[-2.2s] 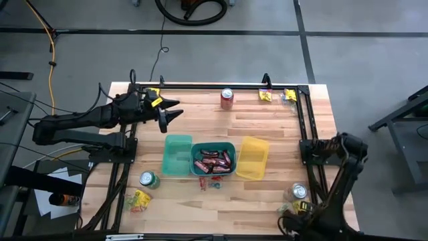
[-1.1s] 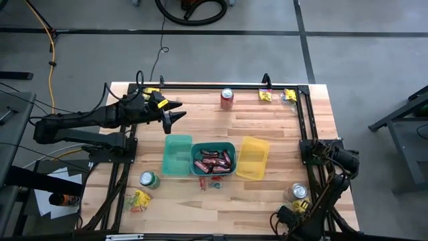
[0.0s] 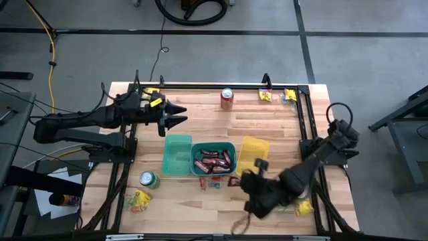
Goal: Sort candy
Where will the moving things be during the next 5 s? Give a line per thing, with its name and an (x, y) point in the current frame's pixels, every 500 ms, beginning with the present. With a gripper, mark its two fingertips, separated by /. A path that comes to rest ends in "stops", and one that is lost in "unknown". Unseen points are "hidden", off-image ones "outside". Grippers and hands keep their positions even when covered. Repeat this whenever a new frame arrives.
brown wrapped candy bar: (235, 181) (223, 154) (221, 163) stops
robot's left gripper: (187, 111)/(187, 118) (188, 117)/(187, 125) (201, 132)/(201, 142) (197, 128)/(199, 137) (192, 126)/(193, 136) (191, 134)/(192, 143) (154, 191)/(152, 202) (140, 205)/(146, 214) (140, 198)/(148, 204) (142, 195)/(147, 200) (137, 200)/(141, 205)
robot's right gripper: (242, 183)/(242, 183) (226, 156)/(226, 156) (223, 150)/(223, 150) (223, 139)/(223, 139) (218, 127)/(218, 127) (220, 127)/(222, 119) (225, 127)/(229, 118) stops

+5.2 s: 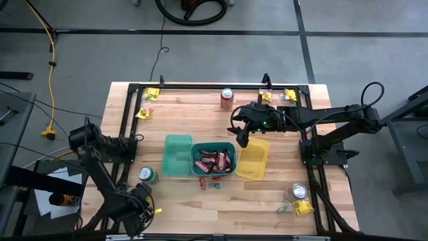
yellow candy packet: hidden hidden (160, 182) (190, 159) (180, 155) (177, 159) (178, 164) stops
yellow candy packet: (143, 113) (143, 113) (143, 113) (143, 113) (143, 113) (143, 113) (143, 113) (143, 113) (143, 114) hidden (170, 96)
robot's left gripper: (139, 198)/(143, 202) (144, 203)/(145, 203) (162, 184)/(162, 184) (196, 156)/(196, 156) (177, 157)/(177, 157) (175, 154)/(176, 160) (165, 94)/(172, 101) (144, 103)/(151, 108) (140, 114)/(148, 119) (149, 115)/(150, 115) (169, 104)/(169, 104)
robot's right gripper: (228, 129)/(232, 119) (228, 129)/(232, 119) (227, 132)/(231, 122) (224, 149)/(223, 139) (224, 152)/(224, 142) (224, 149)/(223, 139) (222, 144)/(223, 134) (222, 141)/(223, 132) (222, 139)/(223, 129) (221, 139)/(223, 130) (220, 131)/(220, 121)

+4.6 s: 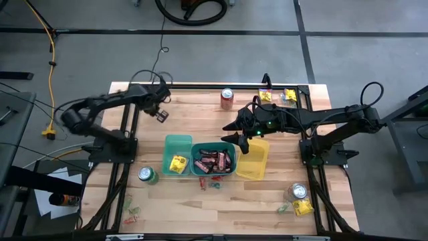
yellow candy packet: hidden (172, 105) (178, 144) (177, 151) (176, 163) stops
yellow candy packet: (265, 95) (265, 95) (265, 95) (265, 95) (265, 95) (265, 95) hidden hidden hidden (216, 107) (196, 134)
robot's left gripper: (153, 110)/(153, 110) (172, 112)/(172, 112) (172, 151)/(172, 151) (170, 153)/(171, 156) (176, 140)/(177, 149) (190, 102)/(194, 111) (188, 86)/(193, 92) (185, 82)/(190, 88) (171, 75)/(175, 82) (176, 86)/(178, 93) (185, 84)/(187, 90)
robot's right gripper: (221, 139)/(223, 130) (220, 129)/(220, 119) (220, 129)/(220, 120) (220, 131)/(220, 121) (220, 128)/(220, 118) (226, 94)/(233, 88) (256, 89)/(265, 87) (259, 98)/(268, 95) (261, 95)/(262, 95) (225, 100)/(225, 100) (196, 142)/(196, 142)

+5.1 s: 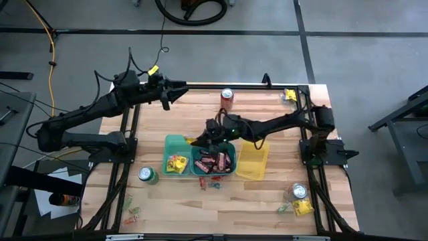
yellow candy packet: (191, 141) (184, 147) (183, 153) stops
robot's left gripper: (186, 83)/(188, 89) (188, 87)/(191, 92) (189, 88)/(191, 94) (190, 93)/(192, 100) (192, 98)/(193, 106) (195, 132)/(192, 139) (192, 133)/(192, 141) (192, 126)/(193, 135) (192, 122)/(194, 131) stops
robot's right gripper: (191, 144)/(191, 144) (185, 150)/(185, 147) (183, 151)/(184, 141) (224, 147)/(226, 137) (240, 136)/(244, 129) (240, 136)/(244, 129) (249, 165)/(250, 161) (280, 224)/(286, 220) (296, 222)/(302, 212) (302, 224)/(308, 214) (301, 219)/(307, 211)

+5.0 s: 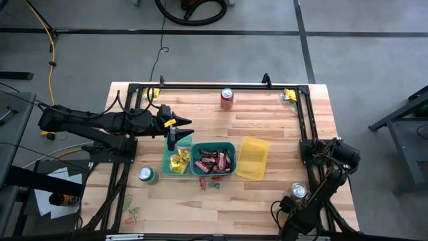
yellow candy packet: hidden hidden hidden (204, 155) (180, 150) (176, 159) (175, 162) (173, 164) stops
robot's left gripper: (192, 122)/(194, 131) (191, 123)/(194, 131) (191, 119)/(194, 127) (191, 114)/(192, 122) (176, 94)/(177, 102) (176, 94)/(177, 102) (175, 94)/(176, 103) (177, 97)/(179, 106) (190, 107)/(193, 116) (191, 111)/(193, 120) (180, 105)/(182, 115)
robot's right gripper: (301, 219)/(307, 211) (300, 224)/(300, 224) (259, 194)/(259, 193) (201, 154)/(201, 154) (179, 154)/(179, 154) (173, 156)/(173, 152) (185, 156)/(184, 147) (227, 145)/(228, 137) (234, 125)/(234, 117) (234, 119)/(236, 112) (264, 92)/(273, 90)

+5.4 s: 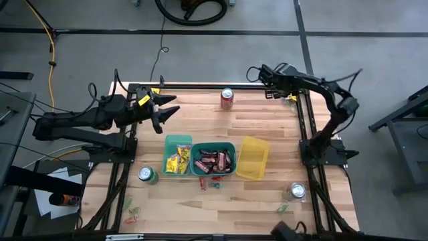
yellow candy packet: (290, 95) (290, 95) (291, 96) (268, 97) (240, 100) (210, 132) (194, 154) (181, 154) (171, 156) (179, 159) (181, 159)
robot's left gripper: (177, 97)/(180, 106) (175, 93)/(179, 101) (175, 95)/(179, 102) (173, 95)/(177, 102) (167, 94)/(171, 101) (169, 98)/(172, 105) stops
robot's right gripper: (283, 95)/(291, 94) (284, 99)/(292, 97) (287, 99)/(291, 99) (288, 94)/(289, 94) (254, 87)/(254, 87) (211, 137)/(211, 137) (204, 159)/(204, 159) (184, 162)/(184, 162) (175, 160)/(175, 157) (178, 160)/(178, 151) (217, 149)/(217, 140)

